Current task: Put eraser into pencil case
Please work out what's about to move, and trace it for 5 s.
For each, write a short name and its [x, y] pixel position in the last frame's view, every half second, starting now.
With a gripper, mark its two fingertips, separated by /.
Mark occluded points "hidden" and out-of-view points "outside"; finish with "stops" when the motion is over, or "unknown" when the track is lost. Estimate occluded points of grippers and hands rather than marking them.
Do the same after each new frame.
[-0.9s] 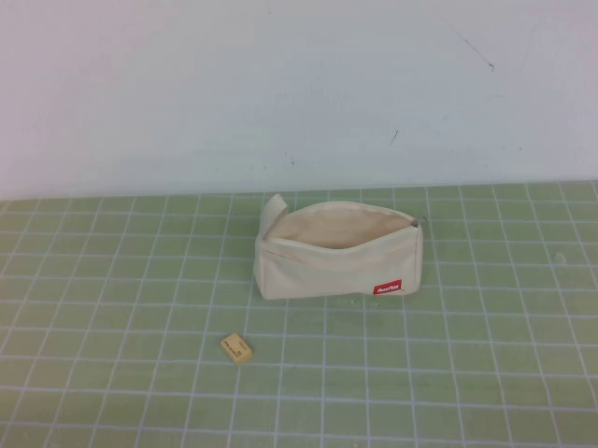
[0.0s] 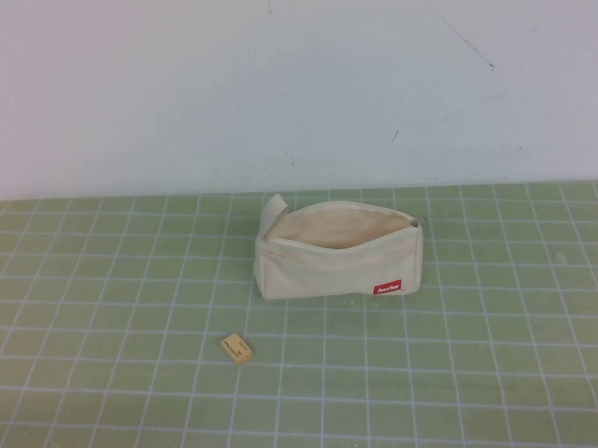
small yellow eraser: [236, 349] [236, 349] [236, 349] [236, 349] [236, 349] [236, 349] [236, 349] [228, 351] [286, 281] [360, 194] hidden
robot's left gripper: outside outside outside outside [28, 317]/[28, 317] [206, 313]/[209, 315] [222, 322]/[251, 346] [223, 338]/[237, 352] [243, 280]/[261, 292] [355, 179]/[373, 193] [341, 174]/[357, 190]

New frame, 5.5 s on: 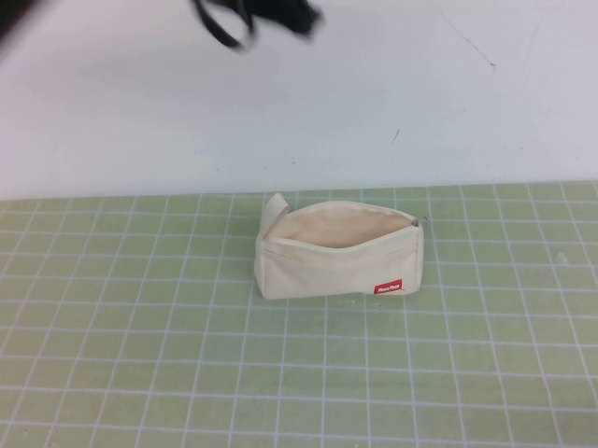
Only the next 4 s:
robot's left gripper: outside [172, 78]/[173, 78] [139, 283]/[139, 284] [105, 369]/[105, 369] outside outside outside outside outside

